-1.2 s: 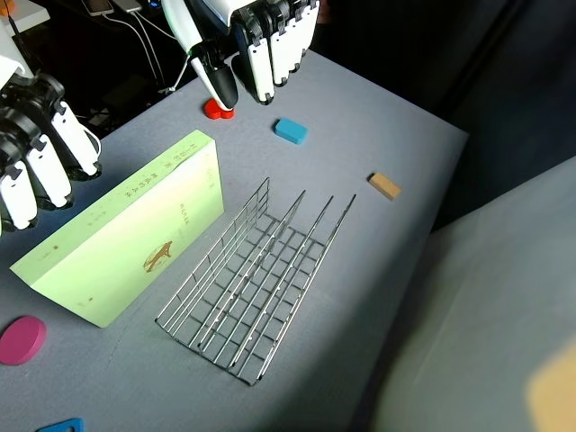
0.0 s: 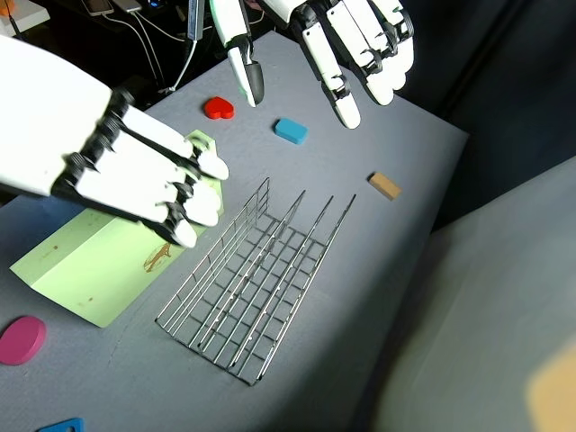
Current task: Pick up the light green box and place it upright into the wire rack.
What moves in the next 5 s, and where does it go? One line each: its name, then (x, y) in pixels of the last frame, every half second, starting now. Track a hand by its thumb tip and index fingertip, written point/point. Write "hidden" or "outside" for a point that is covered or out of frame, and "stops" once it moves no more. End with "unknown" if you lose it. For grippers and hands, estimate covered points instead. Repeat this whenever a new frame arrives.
light green box: (131, 230) (131, 230) (131, 230) (131, 230) (123, 231) (114, 233) (135, 218) (165, 200) (191, 196) (211, 208) (222, 227)
left robot hand: (112, 171)/(225, 174) (117, 173)/(231, 177) (121, 178)/(235, 184) (124, 181)/(227, 192) (121, 185)/(208, 195) (118, 188)/(188, 198) (138, 164)/(212, 169) (165, 134)/(248, 132) (187, 133)/(273, 129) (205, 156)/(285, 153) (220, 184)/(289, 181)
right robot hand: (255, 104)/(353, 126) (254, 107)/(348, 131) (262, 107)/(351, 130) (276, 101)/(361, 122) (280, 99)/(363, 119) (284, 97)/(366, 117) (285, 95)/(367, 115) (287, 93)/(367, 115) (288, 90)/(368, 112) stops

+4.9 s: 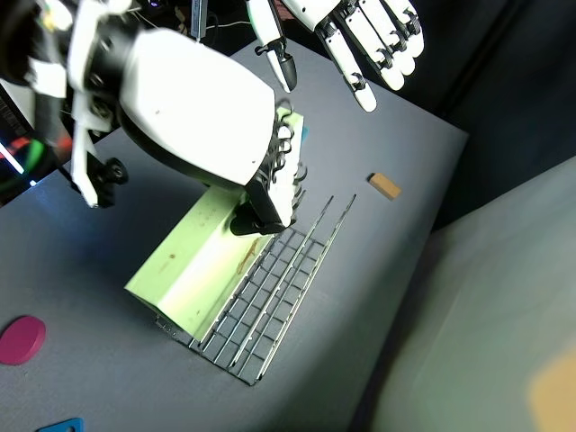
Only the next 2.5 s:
light green box: (220, 224) (227, 239) (228, 248) (230, 249) (232, 249) (229, 247)
left robot hand: (219, 180)/(289, 176) (227, 200)/(290, 198) (229, 211)/(289, 209) (228, 212)/(291, 210) (219, 205)/(298, 205) (193, 185)/(296, 185)
right robot hand: (289, 90)/(371, 110) (287, 90)/(367, 109) (285, 93)/(365, 112) (290, 100)/(369, 120) (285, 111)/(364, 134) (282, 121)/(361, 147)

